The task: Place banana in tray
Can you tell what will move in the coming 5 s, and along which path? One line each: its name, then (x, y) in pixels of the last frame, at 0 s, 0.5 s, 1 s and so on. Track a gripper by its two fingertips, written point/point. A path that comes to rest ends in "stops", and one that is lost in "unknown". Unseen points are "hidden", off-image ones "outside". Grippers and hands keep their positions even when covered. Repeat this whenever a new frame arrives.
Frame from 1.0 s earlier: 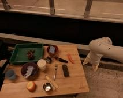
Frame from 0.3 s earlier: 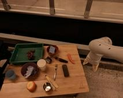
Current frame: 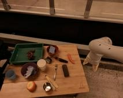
robot's right gripper: (84, 63)/(96, 70) (84, 63)/(96, 70) (84, 63)/(96, 70) (83, 63)/(95, 70) (69, 65)/(81, 69) (52, 69)/(65, 69) (52, 69)/(65, 69) (40, 74)/(53, 71) (37, 78)/(49, 74) (41, 78)/(53, 74) (42, 79)/(53, 76)

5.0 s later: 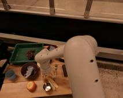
yellow banana: (52, 83) (52, 83) (52, 78) (52, 71) (50, 62) (46, 54) (46, 54) (41, 47) (36, 46) (35, 46) (34, 46)
robot's right gripper: (42, 79)/(53, 76) (45, 79)/(51, 77) (48, 77)/(48, 77) (48, 70)/(49, 70) (48, 54)/(49, 54) (42, 48)/(43, 48) (43, 47)/(44, 47) (39, 40)/(40, 40) (33, 38)/(34, 38) (31, 40)/(36, 41) (26, 39)/(39, 40)

